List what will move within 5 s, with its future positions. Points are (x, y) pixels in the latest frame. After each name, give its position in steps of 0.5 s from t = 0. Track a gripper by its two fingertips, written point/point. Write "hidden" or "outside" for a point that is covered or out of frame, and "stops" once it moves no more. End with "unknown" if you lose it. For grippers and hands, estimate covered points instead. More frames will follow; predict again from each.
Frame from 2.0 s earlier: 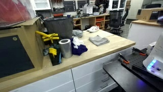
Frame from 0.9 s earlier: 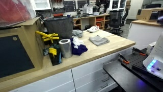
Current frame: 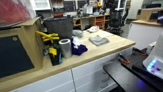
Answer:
gripper: (110, 16)/(103, 15) (108, 18)/(102, 17) (109, 20)/(103, 20) (110, 20)/(104, 20) (109, 18)/(103, 18) (109, 24)/(104, 24) (109, 28)/(104, 28) (109, 31)/(104, 31) (108, 31)/(103, 31) (109, 31)/(103, 31) (108, 37)/(103, 38)

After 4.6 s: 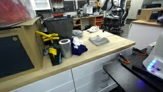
gripper: (109, 32)/(104, 32) (108, 38)/(103, 39) (104, 39)/(99, 39) (105, 39)/(100, 39) (105, 38)/(100, 38) (105, 39)/(100, 38) (103, 40)/(101, 40) (102, 39)/(102, 39) (100, 38)/(100, 38) (98, 37)/(97, 37) (95, 36)/(95, 36)

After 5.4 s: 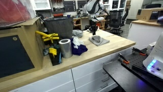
gripper: (95, 35)/(94, 35) (101, 33)/(97, 34) (108, 38)/(102, 37) (105, 39)/(99, 37) (105, 40)/(99, 37) (103, 40)/(101, 39) (102, 39)/(102, 39) (101, 38)/(101, 38) (102, 38)/(101, 37) (101, 38)/(101, 38) (99, 35)/(99, 35)

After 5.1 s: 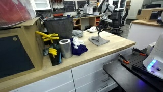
gripper: (98, 35)/(98, 35) (93, 32)/(93, 32) (89, 31)/(89, 31) (90, 31)/(89, 30) (96, 32)/(92, 29) (103, 34)/(98, 33) (106, 37)/(102, 37) (107, 38)/(103, 38) (107, 39)/(102, 39) (105, 39)/(101, 39) (103, 40)/(101, 40)

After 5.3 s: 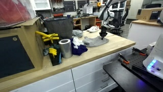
grey cloth: (96, 41) (99, 41) (102, 40) (105, 39) stops
gripper: (103, 40)/(102, 40) (106, 39)/(105, 39) (111, 38)/(111, 38) (115, 37)/(113, 38) (117, 35)/(112, 37) (114, 32)/(109, 34) (111, 31)/(107, 33) (108, 33)/(104, 34) (106, 34)/(103, 35) (106, 34)/(102, 35) (105, 36)/(101, 37)

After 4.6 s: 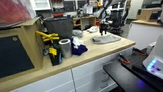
grey cloth: (105, 39) (105, 39) (105, 39) (105, 39) (105, 39) (105, 39) (105, 39) (105, 39) (105, 39) (104, 39) (102, 40)
gripper: (106, 34)/(102, 36) (104, 36)/(101, 37) (103, 37)/(101, 37) (102, 37)/(102, 37) (103, 36)/(101, 37) (101, 33)/(98, 34) (98, 34)/(97, 34) (97, 38)/(97, 38) (96, 40)/(96, 40) (94, 41)/(94, 41) (91, 42)/(91, 42)

